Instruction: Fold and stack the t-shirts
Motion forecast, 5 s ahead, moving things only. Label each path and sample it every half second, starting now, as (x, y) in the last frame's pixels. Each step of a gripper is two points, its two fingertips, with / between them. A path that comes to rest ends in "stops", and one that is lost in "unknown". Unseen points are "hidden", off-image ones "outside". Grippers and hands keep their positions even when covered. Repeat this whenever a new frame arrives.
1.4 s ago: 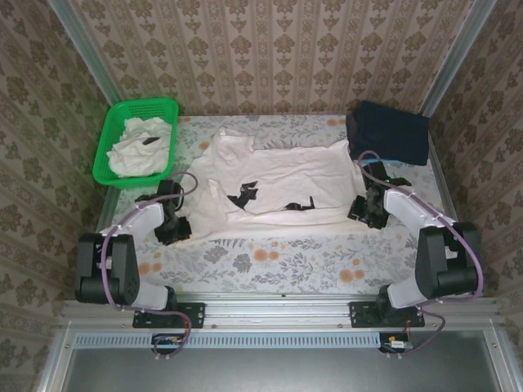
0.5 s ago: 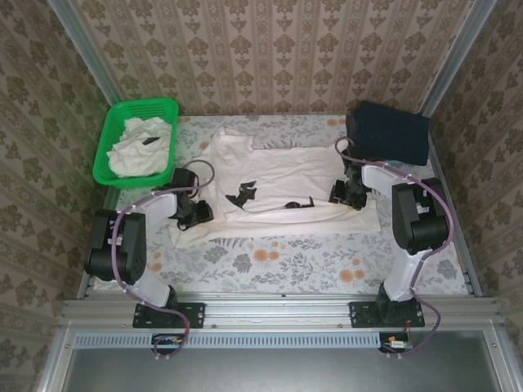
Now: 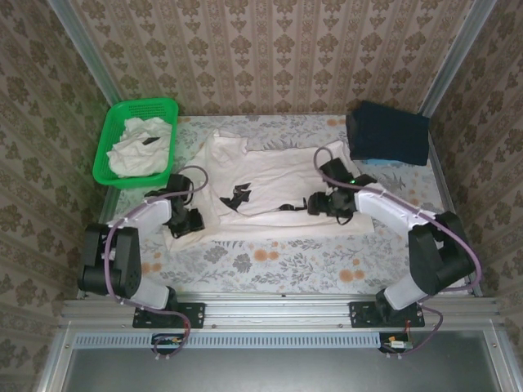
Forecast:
robot's left gripper: (191, 230)/(199, 228) (197, 211)/(209, 209) (218, 214)/(225, 213) (226, 197)/(229, 196) (229, 189)/(238, 188) (196, 208)/(210, 204) (188, 238)/(200, 233) (183, 233)/(196, 228) (215, 215)/(227, 213) (205, 214)/(217, 211) (207, 225)/(221, 223)
robot's right gripper: (315, 209)/(335, 211) (326, 230)/(346, 233) (321, 216)/(343, 219) (320, 218)/(342, 220) (295, 216)/(315, 213) (254, 208)/(275, 199) (268, 205)/(288, 196) (293, 210)/(315, 202) (334, 215)/(358, 220) (328, 215)/(354, 220) (309, 228)/(335, 229)

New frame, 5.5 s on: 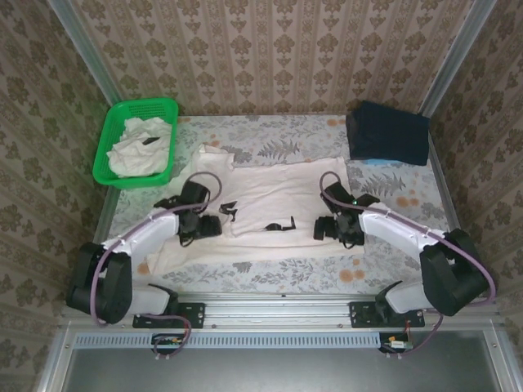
white t-shirt with black print: (254, 212) (254, 212) (254, 212) (254, 212) (254, 211) (254, 219) (254, 228) stops
robot's left gripper: (194, 235)/(215, 231) (200, 145)/(217, 143) (196, 154)/(211, 152) (203, 152)/(209, 152) (201, 138)/(201, 138) (185, 170)/(185, 170) (184, 225)/(184, 225) (185, 233)/(186, 233) (187, 243)/(188, 243) (189, 244)/(189, 244) (195, 246)/(195, 246)
robot's right gripper: (321, 235)/(349, 239) (328, 170)/(352, 174) (331, 158)/(349, 161) (328, 157)/(343, 159) (337, 157)/(337, 157) (347, 175)/(347, 175) (351, 202)/(351, 202) (351, 214)/(355, 215) (336, 208)/(346, 210) (341, 215)/(353, 217) (340, 203)/(352, 206)

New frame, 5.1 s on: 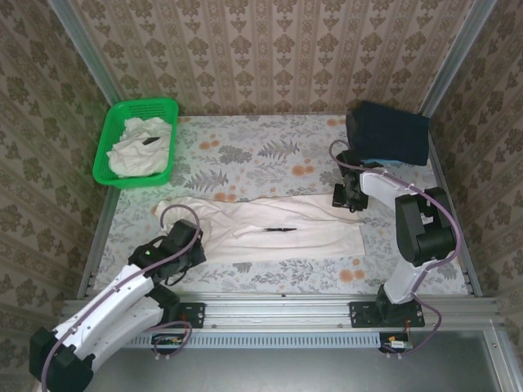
robot's left gripper: (196, 252)/(196, 252) (193, 251)/(205, 247) (208, 227)/(218, 225) (225, 222)/(225, 222) (231, 247)/(240, 247) (201, 248)/(212, 245) (203, 259)/(203, 259) (201, 264)/(201, 264) (188, 268)/(200, 263) (203, 241)/(209, 238) (197, 253)/(198, 252)
robot's right gripper: (339, 204)/(351, 206) (334, 204)/(348, 206) (333, 206)/(347, 208) (333, 208)/(347, 210) (331, 208)/(345, 210) (320, 210)/(335, 211) (321, 210)/(335, 211) (320, 213)/(334, 213) (317, 210)/(332, 210) (306, 212)/(321, 212) (317, 206)/(335, 209)

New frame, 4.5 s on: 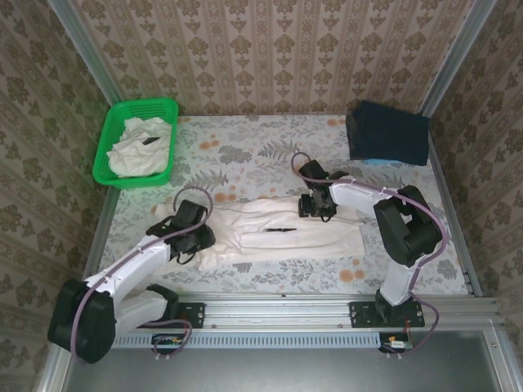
white t-shirt with black print: (254, 232) (256, 232) (257, 232) (257, 232) (255, 231) (256, 230) (257, 229) (256, 223) (267, 204) (273, 202) (278, 204)
robot's left gripper: (203, 240)/(209, 238) (197, 253)/(198, 252) (196, 223)/(206, 219) (192, 222)/(199, 219) (192, 222)/(201, 218) (191, 222)/(200, 218) (192, 210)/(206, 205) (197, 223)/(211, 219) (225, 161)/(238, 159) (215, 157)/(240, 154) (232, 161)/(249, 157)
robot's right gripper: (305, 212)/(320, 212) (317, 206)/(335, 209) (318, 201)/(337, 204) (345, 197)/(364, 202) (322, 194)/(340, 196) (330, 198)/(348, 201) (334, 197)/(354, 200) (335, 219)/(354, 221) (328, 238)/(349, 239) (330, 217)/(349, 217) (326, 233)/(346, 234)

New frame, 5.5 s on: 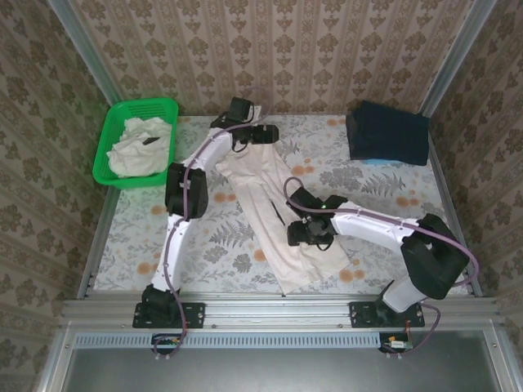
white t-shirt with black print: (281, 206) (281, 206) (279, 203) (277, 198) (275, 193) stops
robot's left gripper: (257, 137)/(275, 136) (222, 164)/(244, 161) (236, 172)/(251, 168) (249, 152)/(263, 150) (222, 166)/(241, 166) (237, 250)/(254, 254) (239, 252)/(245, 253) (240, 250)/(255, 254) (242, 253)/(246, 254) (245, 253)/(246, 253) (242, 257)/(243, 258)
robot's right gripper: (295, 240)/(316, 239) (316, 224)/(335, 225) (308, 232)/(327, 232) (287, 243)/(305, 243) (293, 240)/(311, 239) (296, 252)/(312, 249) (308, 251)/(311, 250) (299, 253)/(312, 249) (292, 255)/(295, 253) (296, 251)/(296, 251) (299, 255)/(301, 254)

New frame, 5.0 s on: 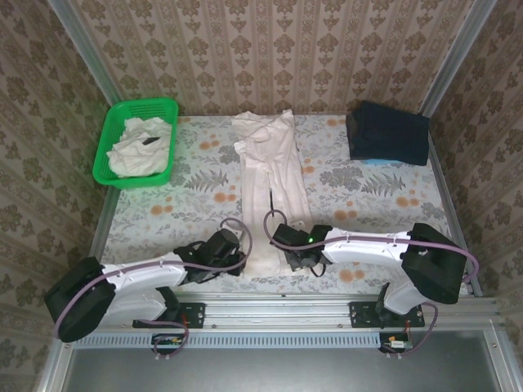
white t-shirt with black print: (274, 194) (274, 194) (273, 197) (272, 198) (272, 198) (272, 198) (272, 198) (269, 176) (269, 167) stops
robot's left gripper: (241, 258)/(243, 259) (236, 264)/(249, 268) (239, 265)/(243, 266) (233, 272)/(244, 275) (235, 274)/(248, 277) (247, 273)/(249, 274) (248, 268)/(248, 268) (235, 209)/(235, 209) (242, 168)/(243, 168) (239, 167)/(241, 166) (230, 163)/(238, 160)
robot's right gripper: (299, 256)/(302, 255) (294, 264)/(305, 260) (288, 273)/(311, 261) (302, 269)/(325, 265) (304, 274)/(321, 273) (313, 273)/(318, 273) (309, 264)/(310, 264) (305, 204)/(306, 204) (296, 165)/(297, 165) (298, 156)/(308, 158) (276, 168)/(286, 168)

